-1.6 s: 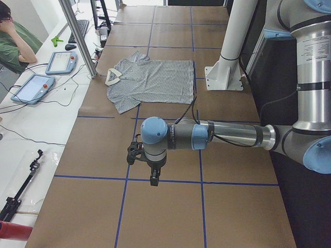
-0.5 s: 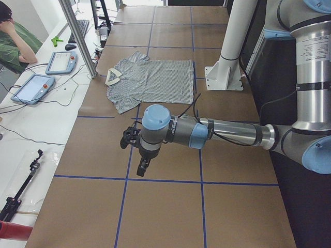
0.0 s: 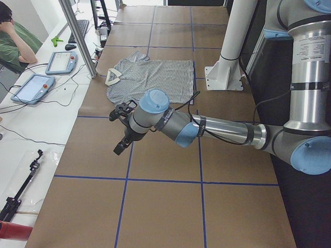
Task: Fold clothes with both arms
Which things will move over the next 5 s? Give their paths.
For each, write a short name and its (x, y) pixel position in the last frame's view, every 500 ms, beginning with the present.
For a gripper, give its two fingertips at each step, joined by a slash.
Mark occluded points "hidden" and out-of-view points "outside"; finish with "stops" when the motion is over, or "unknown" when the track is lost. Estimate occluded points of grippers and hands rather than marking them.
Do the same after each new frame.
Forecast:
robot's left gripper: (111, 149)/(126, 137) (102, 135)/(116, 123) (109, 124)/(121, 112) (115, 119)/(125, 107) stops
robot's right gripper: outside (150, 4)/outside (140, 17)/(141, 13) (134, 36)/(135, 32) (133, 48)/(134, 45) (135, 53)/(136, 49) (137, 54)/(138, 51) (138, 54)/(138, 53) (137, 53)/(137, 53) (136, 54)/(136, 54) (134, 62)/(134, 62)

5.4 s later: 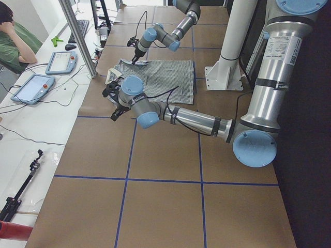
robot's left gripper: (115, 118)/(126, 106) (115, 118)/(126, 106) (115, 118)/(126, 106) (118, 109)/(129, 99) (123, 107)/(131, 96) (123, 109)/(125, 102) (122, 114)/(123, 107) (121, 115)/(122, 109) (120, 114)/(122, 110) (120, 109)/(121, 108) (120, 92)/(120, 92)
robot's right gripper: (133, 65)/(133, 65) (133, 65)/(133, 65) (131, 66)/(134, 63) (125, 59)/(129, 52) (125, 44)/(127, 38) (129, 38)/(130, 34) stops

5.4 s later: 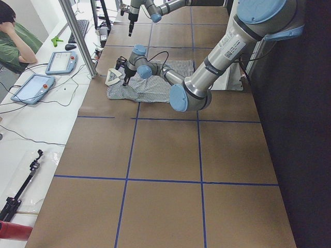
robot's left gripper: (125, 85)/(125, 85) (127, 84)/(127, 82) (129, 82)/(133, 74) (140, 85)/(145, 76) (160, 93)/(164, 83) (184, 101)/(185, 91) (190, 104)/(189, 98) (191, 105)/(191, 99) (191, 105)/(191, 102) (191, 102)/(191, 102) (191, 101)/(191, 101)
robot's right gripper: (130, 38)/(131, 33) (130, 38)/(131, 33) (134, 41)/(136, 38) (155, 49)/(157, 46) (177, 57)/(179, 52) (182, 58)/(183, 53) (182, 58)/(184, 53) (182, 58)/(184, 53) (182, 58)/(184, 53) (182, 58)/(184, 53) (184, 61)/(186, 56)

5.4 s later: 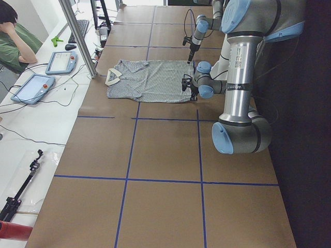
striped polo shirt: (151, 81) (151, 81) (151, 81) (151, 80) (153, 79) (155, 77) (156, 77) (154, 77) stops
robot's left gripper: (191, 100)/(191, 100) (191, 100)/(191, 99) (191, 99)/(191, 99) (193, 94)/(193, 94) (199, 68)/(199, 67) (191, 61)/(191, 61) (165, 67)/(165, 67) (146, 77)/(146, 77) (135, 89)/(135, 88) (134, 93)/(134, 93) (135, 94)/(138, 88)
robot's right gripper: (188, 64)/(189, 59) (190, 64)/(191, 60) (191, 63)/(191, 62) (192, 58)/(192, 58) (198, 35)/(198, 35) (191, 29)/(191, 29) (168, 30)/(168, 30) (149, 42)/(149, 42) (141, 52)/(141, 52) (140, 55)/(140, 55) (138, 55)/(140, 50)

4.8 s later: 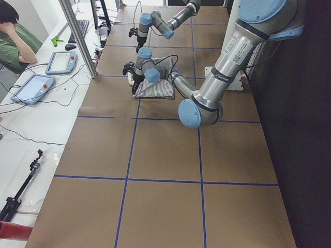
striped polo shirt: (153, 78) (153, 78) (153, 78) (153, 78) (153, 78) (152, 78) (152, 78) (145, 81) (139, 84) (138, 85) (137, 87)
robot's left gripper: (134, 94)/(135, 91) (140, 94)/(145, 85) (159, 100)/(161, 90) (169, 98)/(169, 94) (171, 98)/(171, 94) (172, 96)/(172, 96) (168, 97)/(168, 97) (146, 104)/(146, 104) (120, 105)/(120, 105) (110, 109)/(110, 108) (107, 113)/(113, 106)
robot's right gripper: (139, 56)/(141, 53) (138, 51)/(140, 45) (139, 49)/(141, 43) (139, 48)/(141, 43) (139, 48)/(141, 43) (139, 48)/(141, 43) (139, 48)/(141, 43) (139, 49)/(141, 43) (139, 49)/(141, 43) (139, 50)/(142, 44) (138, 58)/(142, 53)

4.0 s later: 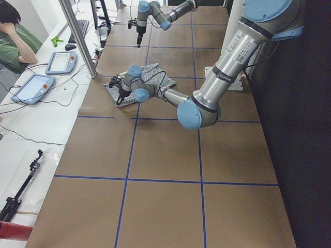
striped polo shirt: (139, 84) (138, 85) (137, 87) (136, 88) (136, 88) (136, 88) (136, 88) (136, 87) (145, 82) (149, 79) (151, 78)
robot's left gripper: (120, 105)/(120, 105) (110, 109)/(110, 108) (107, 113)/(113, 107) (109, 114)/(116, 106) (110, 114)/(116, 106) (110, 115)/(117, 107) (110, 115)/(117, 107) (110, 114)/(117, 106) (110, 113)/(117, 105) (111, 111)/(118, 103) (111, 110)/(119, 102)
robot's right gripper: (139, 49)/(141, 43) (139, 50)/(142, 44) (138, 58)/(142, 53) (136, 68)/(140, 65) (136, 70)/(140, 68) (137, 72)/(140, 70) (137, 72)/(138, 71) (138, 70)/(138, 70) (152, 67)/(152, 67) (159, 63)/(159, 63) (162, 59)/(164, 56)

